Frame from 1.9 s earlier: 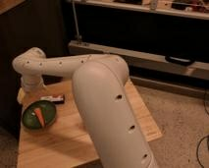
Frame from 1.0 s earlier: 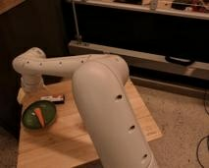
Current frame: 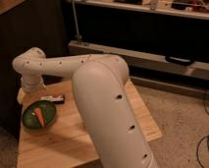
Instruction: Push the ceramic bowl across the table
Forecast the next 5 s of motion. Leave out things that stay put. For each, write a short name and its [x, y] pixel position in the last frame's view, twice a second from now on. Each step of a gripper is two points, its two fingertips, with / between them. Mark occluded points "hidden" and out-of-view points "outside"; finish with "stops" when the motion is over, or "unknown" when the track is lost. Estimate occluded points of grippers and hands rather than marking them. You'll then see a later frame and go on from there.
robot's right gripper: [19, 104]/[42, 92] [19, 104]/[42, 92] [19, 104]/[42, 92] [19, 103]/[42, 92] [14, 96]/[35, 84] [12, 94]/[30, 80] [12, 93]/[27, 82] [12, 93]/[27, 82] [11, 97]/[26, 86] [14, 99]/[27, 90] [22, 97]/[24, 95]

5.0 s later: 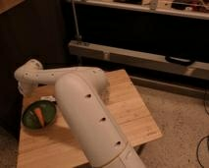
green ceramic bowl: [39, 115] [39, 115] [39, 115] [39, 115] [39, 115] [40, 116] [41, 117] [45, 120] [49, 122] [53, 125] [58, 128]
orange carrot: [40, 116] [40, 116] [40, 116] [40, 116] [40, 117] [41, 117] [42, 119] [45, 121] [49, 124] [53, 127] [58, 130]
robot's right gripper: [22, 97]/[24, 95] [27, 100]/[28, 99] [28, 99]/[29, 98] [23, 100]/[24, 99] [19, 105]/[20, 105] [22, 109]/[23, 108] [24, 109]/[25, 109] [25, 113]/[27, 113] [27, 116]/[28, 115] [31, 122]/[32, 121] [34, 124]/[36, 123]

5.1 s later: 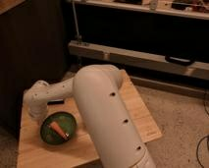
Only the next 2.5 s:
green ceramic bowl: [58, 128] [67, 132] [74, 134] [80, 136] [85, 138] [88, 138]
orange carrot: [59, 130] [66, 134] [75, 136] [80, 138] [84, 140] [88, 141]
robot's right gripper: [35, 125]/[36, 124] [41, 132]/[42, 131] [48, 138]/[49, 137] [53, 137]/[54, 135] [57, 139]/[58, 138] [62, 140]/[63, 139]

